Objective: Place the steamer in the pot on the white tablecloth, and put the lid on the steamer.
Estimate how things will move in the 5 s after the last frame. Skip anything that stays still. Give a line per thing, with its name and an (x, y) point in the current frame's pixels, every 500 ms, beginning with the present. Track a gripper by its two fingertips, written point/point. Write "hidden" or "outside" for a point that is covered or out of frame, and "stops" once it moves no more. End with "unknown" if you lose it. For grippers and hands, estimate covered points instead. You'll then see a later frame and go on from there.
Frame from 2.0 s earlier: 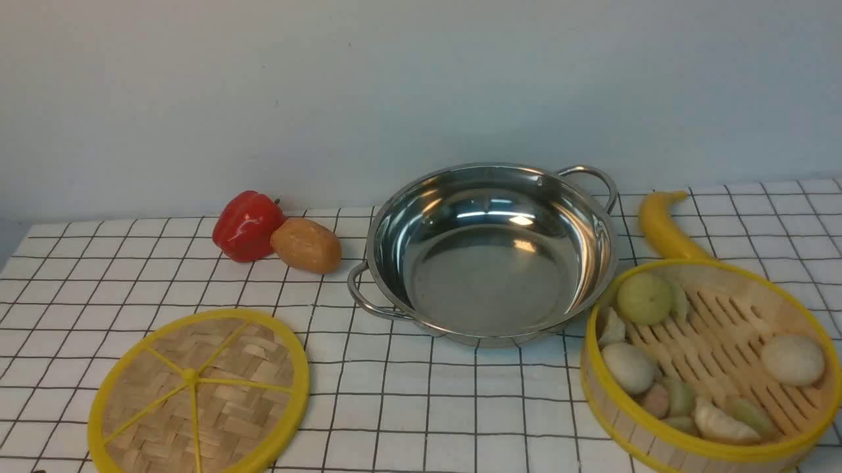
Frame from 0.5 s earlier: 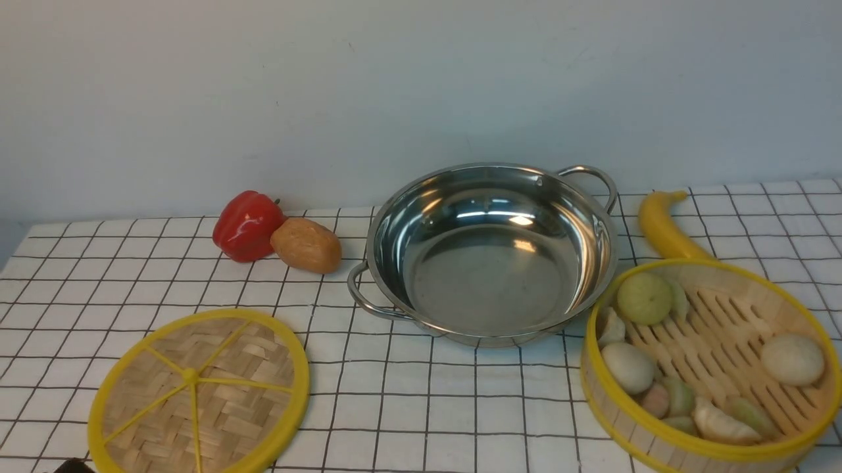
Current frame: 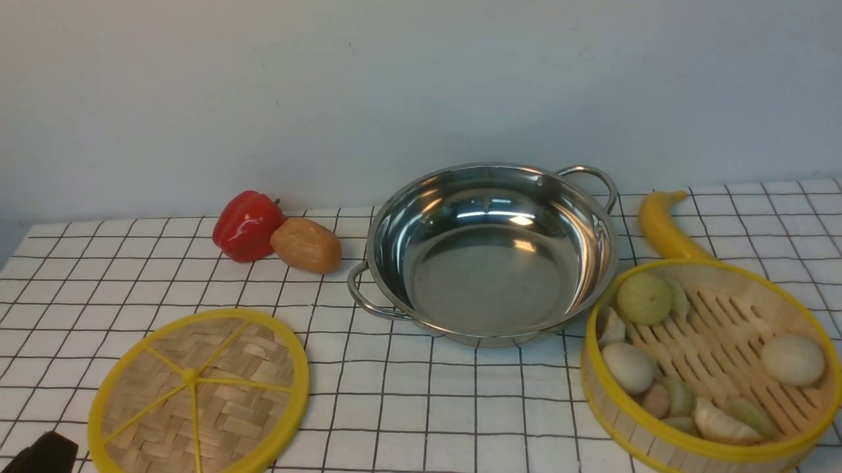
bamboo steamer with food: (710, 365) (710, 365) (710, 365) (710, 365) (710, 365) (714, 381) (717, 397) (744, 420) (760, 416) (756, 324) (628, 203)
robot's left gripper: (45, 462)/(67, 449) outside (43, 350)/(79, 340) (125, 393)/(157, 390) (132, 387)/(163, 384) stops
robot's right gripper: outside outside outside outside (822, 410)/outside (815, 416)/outside outside outside outside outside (738, 166)/(747, 167)

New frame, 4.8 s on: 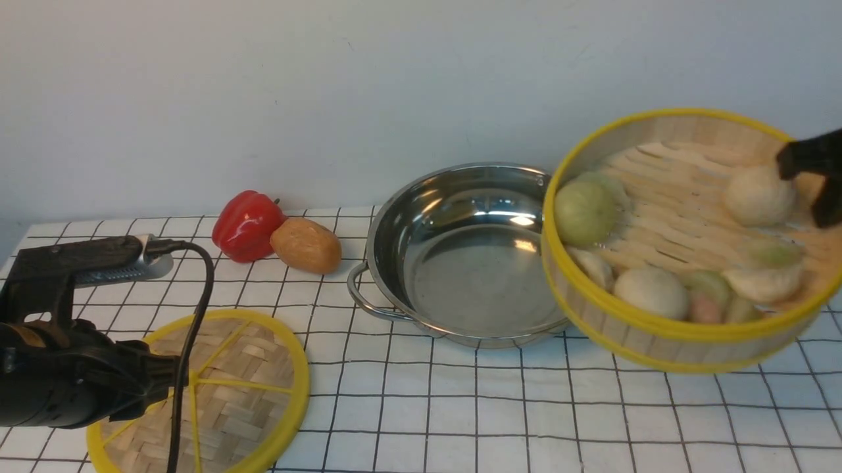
bamboo steamer with food: (697, 239) (524, 150) (513, 183) (503, 216) (492, 250) stops
yellow-rimmed woven lid: (199, 397) (199, 397) (199, 397) (199, 397) (199, 397) (199, 397) (199, 397) (199, 397) (198, 396) (193, 394) (179, 373)
robot's left gripper: (135, 387)/(166, 384) (133, 387)/(165, 384) (133, 388)/(164, 385) (132, 387)/(164, 385) (132, 387)/(164, 385) (133, 375)/(164, 373) (158, 372)/(187, 372) (182, 372)/(209, 371) (185, 370)/(211, 370) (194, 374)/(211, 374) (179, 349)/(193, 349)
robot's right gripper: (828, 211)/(839, 211) (622, 127)/(630, 127) (575, 191)/(582, 191) (571, 224)/(578, 224) (551, 219)/(583, 219) (548, 175)/(596, 174) outside outside outside stops

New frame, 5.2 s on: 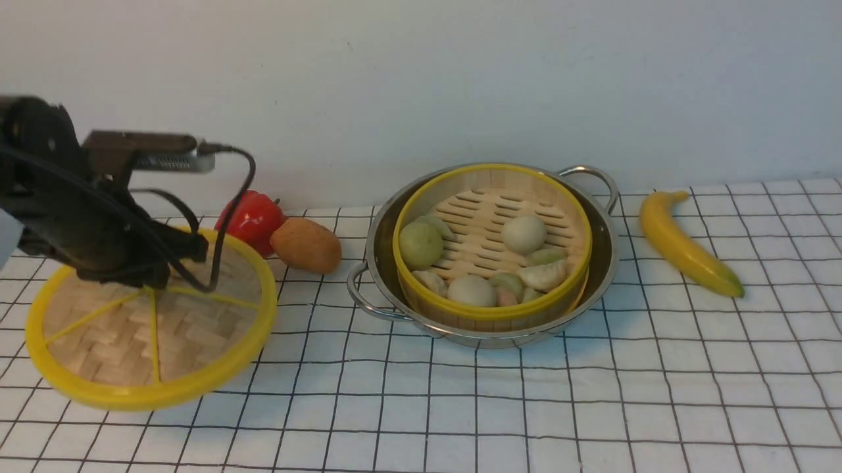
yellow-rimmed woven lid: (151, 317) (368, 230) (458, 214) (474, 216) (478, 217) (483, 219) (486, 222) (488, 225) (485, 218) (491, 235) (497, 233)
robot's left gripper: (150, 285)/(165, 286) (360, 168)/(374, 171) (460, 186)/(473, 189) (468, 194)/(481, 197) (476, 195)/(489, 198) (480, 193)/(492, 196) (495, 189)/(507, 193) (483, 195)/(495, 200) (484, 187)/(497, 191) (488, 202)/(500, 206) (499, 198)/(511, 203)

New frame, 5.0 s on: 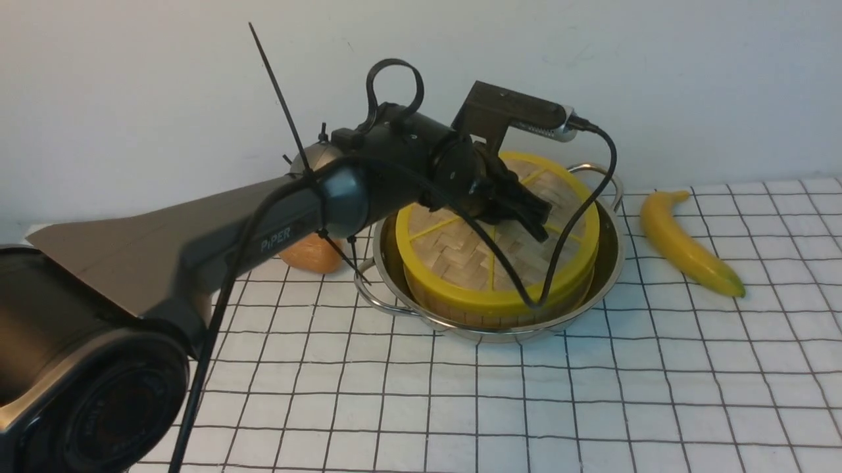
robot's left gripper: (499, 198)/(511, 203) (508, 199)/(520, 204) (500, 197)/(512, 201) (498, 197)/(510, 201) (498, 197)/(510, 201) (496, 195)/(509, 199) (492, 193)/(504, 197) (491, 195)/(503, 199) (489, 194)/(504, 199) (482, 183)/(514, 195) (455, 118)/(481, 127)

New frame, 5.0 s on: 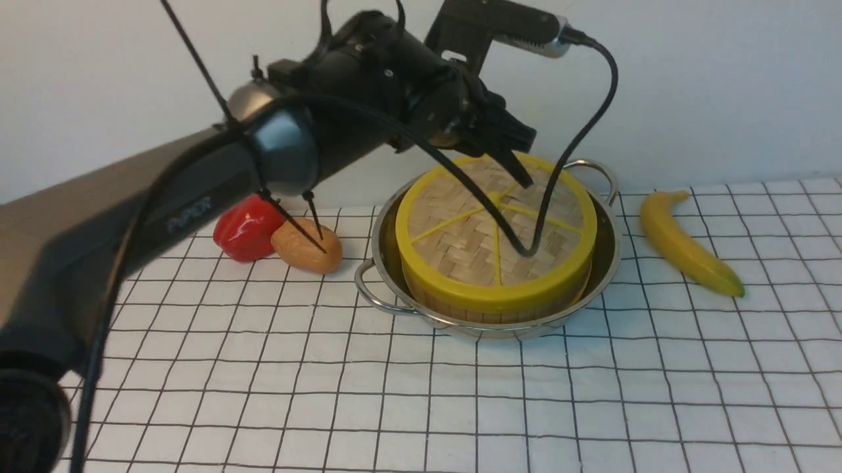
robot's left gripper: (455, 118)/(481, 127) (351, 58)/(351, 58) (226, 265)/(226, 265) (193, 311)/(193, 311) (182, 305)/(184, 307) outside outside outside outside stops

